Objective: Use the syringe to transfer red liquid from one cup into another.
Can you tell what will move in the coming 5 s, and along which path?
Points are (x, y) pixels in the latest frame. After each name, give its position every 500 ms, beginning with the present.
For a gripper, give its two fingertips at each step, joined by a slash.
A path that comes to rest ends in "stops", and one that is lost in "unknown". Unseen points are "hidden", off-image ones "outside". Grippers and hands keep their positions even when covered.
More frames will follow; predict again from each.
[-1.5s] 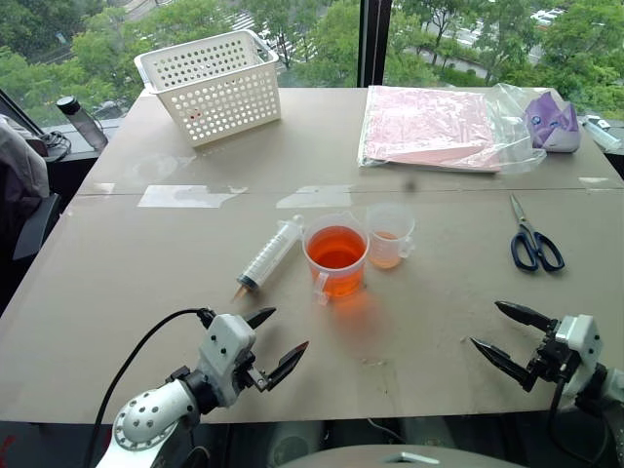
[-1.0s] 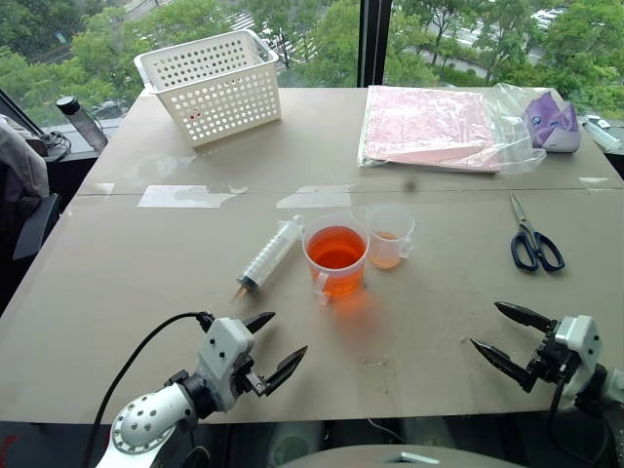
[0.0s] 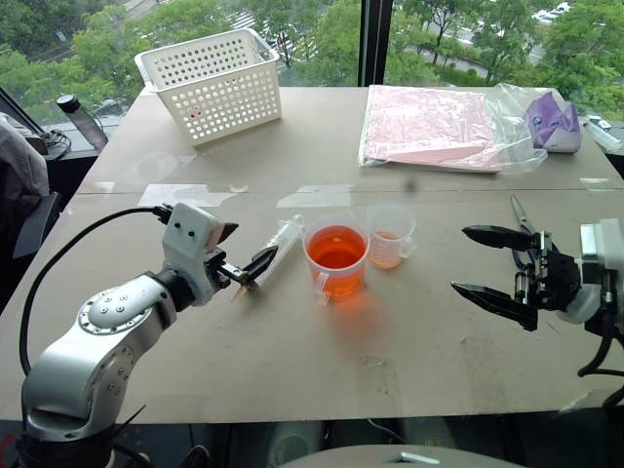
clear plastic syringe: (270, 254) (270, 254) (270, 254) (265, 254) (258, 187) (277, 148) (316, 170) (347, 193) (348, 200) (346, 197) (343, 196)
left gripper: (239, 224)/(279, 246) (250, 232)/(290, 247) (261, 239)/(301, 249) (266, 238)/(294, 244) (261, 164)/(284, 172) (279, 114)/(304, 128) (318, 136)/(343, 157) (351, 161)/(375, 186) (349, 163)/(375, 185) (344, 160)/(372, 179) (341, 161)/(369, 181)
right gripper: (461, 230)/(450, 283) (455, 222)/(445, 277) (450, 213)/(439, 270) (450, 206)/(438, 265) (450, 189)/(436, 247) (448, 148)/(432, 200) (444, 107)/(428, 154) (432, 82)/(413, 126) (385, 111)/(359, 151) (376, 129)/(359, 146) (362, 134)/(354, 142)

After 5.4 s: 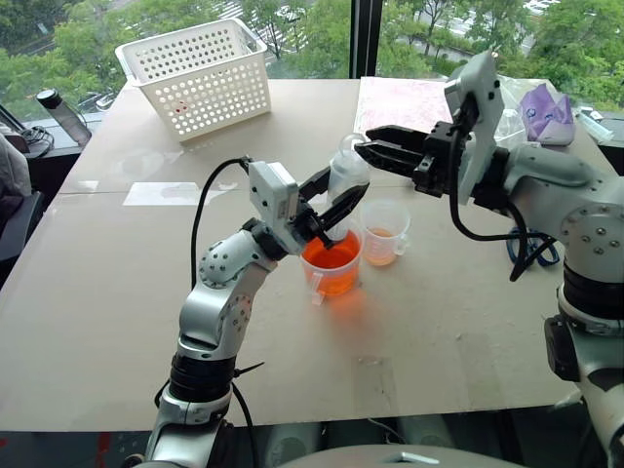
clear plastic syringe: (344, 198) (344, 195) (341, 191) (341, 189) (342, 190) (332, 178) (323, 167) (346, 100) (382, 109) (399, 134) (403, 143)
left gripper: (342, 163)/(370, 183) (342, 161)/(371, 180) (338, 156)/(368, 175) (337, 157)/(367, 176) (338, 159)/(368, 178) (330, 148)/(357, 166) (322, 137)/(347, 154) (344, 60)/(375, 77) (382, 68)/(412, 87) (399, 99)/(428, 119) (403, 109)/(432, 129)
right gripper: (365, 133)/(353, 146) (356, 131)/(351, 139) (353, 125)/(347, 134) (352, 118)/(347, 125) (354, 118)/(348, 125) (376, 100)/(360, 111) (398, 82)/(371, 97) (421, 67)/(395, 75) (462, 89)/(435, 96) (482, 50)/(451, 60) (453, 51)/(419, 70)

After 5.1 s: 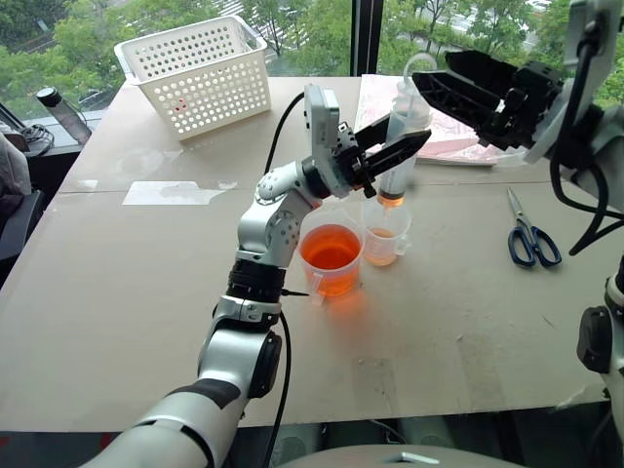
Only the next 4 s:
clear plastic syringe: (404, 144) (405, 146) (406, 149) (407, 155) (402, 131) (361, 80) (237, 196) (240, 225) (243, 254)
left gripper: (404, 110)/(432, 131) (405, 111)/(433, 132) (407, 113)/(435, 134) (408, 116)/(437, 138) (402, 90)/(431, 109) (360, 32)/(394, 49) (240, 169)/(262, 176) (248, 206)/(275, 227) (255, 244)/(288, 278)
right gripper: (445, 55)/(410, 75) (437, 66)/(420, 78) (433, 74)/(424, 84) (433, 88)/(426, 96) (436, 100)/(413, 115) (485, 72)/(464, 80) (476, 162)/(463, 174) (478, 209)/(461, 232) (481, 256)/(459, 290)

